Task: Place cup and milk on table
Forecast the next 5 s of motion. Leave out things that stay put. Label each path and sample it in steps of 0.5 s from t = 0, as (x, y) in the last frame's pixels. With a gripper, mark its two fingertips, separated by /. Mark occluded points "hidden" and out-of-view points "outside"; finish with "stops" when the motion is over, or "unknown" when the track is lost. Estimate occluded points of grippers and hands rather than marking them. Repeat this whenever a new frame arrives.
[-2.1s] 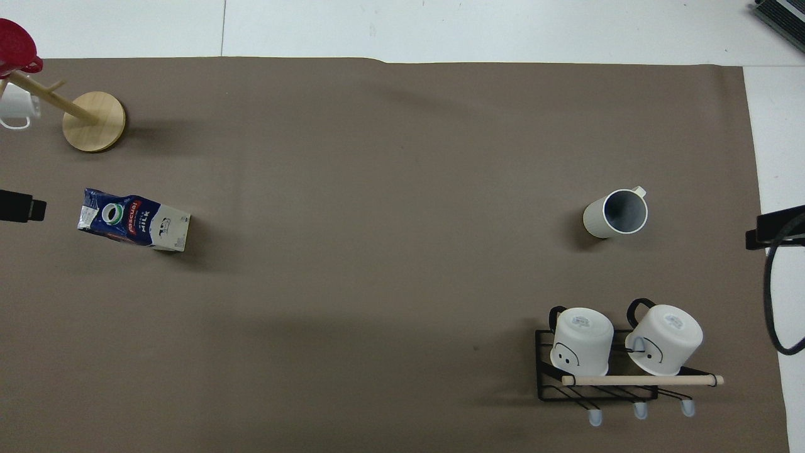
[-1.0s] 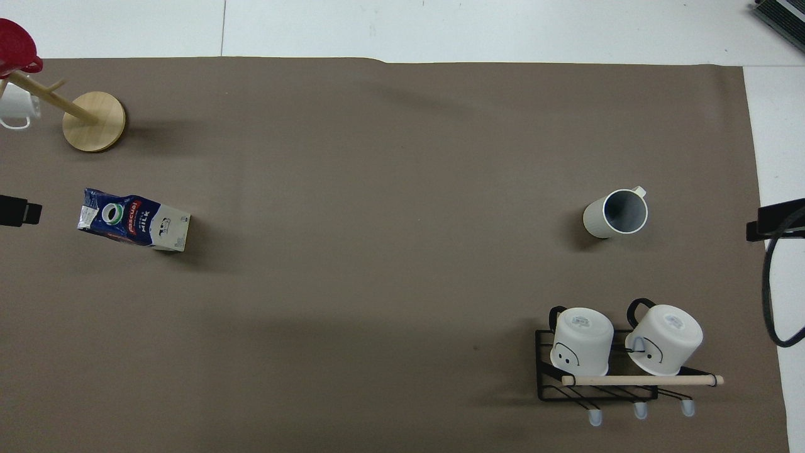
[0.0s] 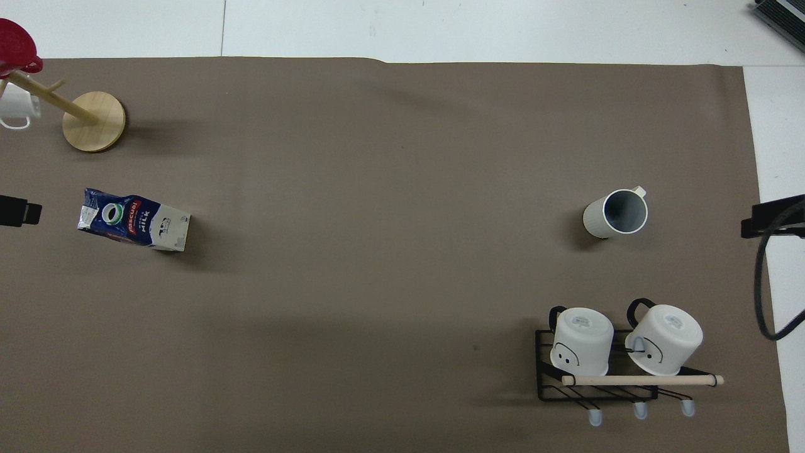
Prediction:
white cup with grey interior: (616, 214) (616, 214) (616, 214) (616, 214) (616, 214) (616, 212) (616, 211) (597, 204) (543, 215) (478, 234) hidden
right gripper: (742, 221)/(742, 237) (689, 193)/(689, 208) (628, 170)/(631, 185) (588, 183)/(592, 198) (591, 198)/(601, 209) (595, 201)/(603, 210) (596, 201)/(603, 207) (579, 191)/(585, 196) (526, 200)/(532, 205) (444, 223)/(450, 228) (402, 239)/(408, 243)

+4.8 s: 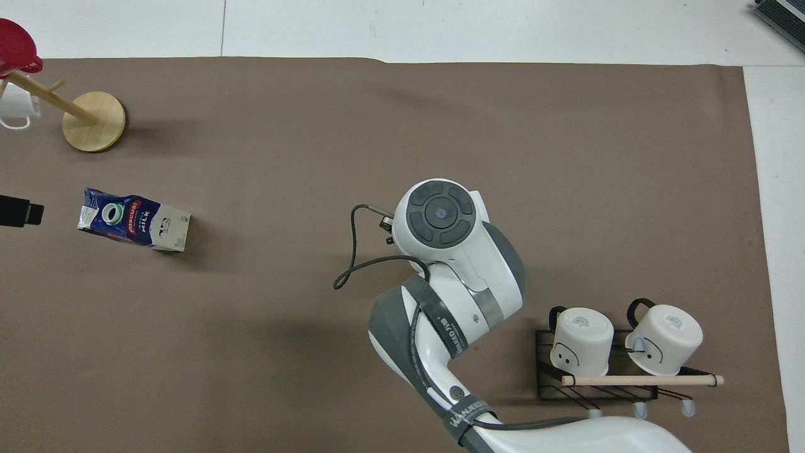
left gripper: (44, 208)/(42, 221) (45, 208)/(43, 221) (45, 208)/(43, 221) (47, 208)/(44, 221) (48, 208)/(45, 222) (49, 209)/(46, 224) (48, 216)/(46, 231) (46, 213)/(44, 229) (71, 199)/(69, 213) (113, 196)/(111, 209) (136, 198)/(133, 212)
right gripper: (406, 237)/(413, 240) (394, 244)/(400, 248) (391, 247)/(399, 249) (389, 244)/(402, 250) (384, 228)/(396, 237) (432, 189)/(435, 204) (518, 188)/(520, 204) (607, 187)/(608, 203) (665, 195)/(665, 210) (700, 213)/(700, 229) (737, 226)/(737, 242)

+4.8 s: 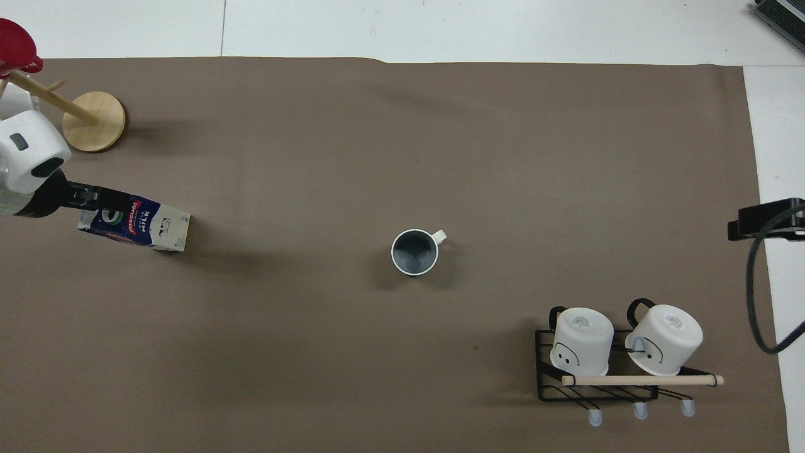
blue and white milk carton: (135, 220) (135, 220) (134, 219) (163, 218) (235, 223) (317, 232) (348, 235) stops
left gripper: (132, 198)/(130, 210) (143, 199)/(140, 215) (135, 200)/(132, 213) (166, 198)/(163, 210) (249, 201)/(247, 214) (337, 212)/(337, 224) (375, 217)/(375, 231) (365, 212)/(365, 228) (287, 201)/(287, 218) (126, 200)/(126, 216) (42, 206)/(41, 221)
right gripper: (728, 224)/(728, 239) (751, 230)/(751, 247) (753, 231)/(753, 248) (753, 232)/(753, 248) (753, 232)/(753, 248) (753, 232)/(753, 249) (752, 233)/(752, 250) stops

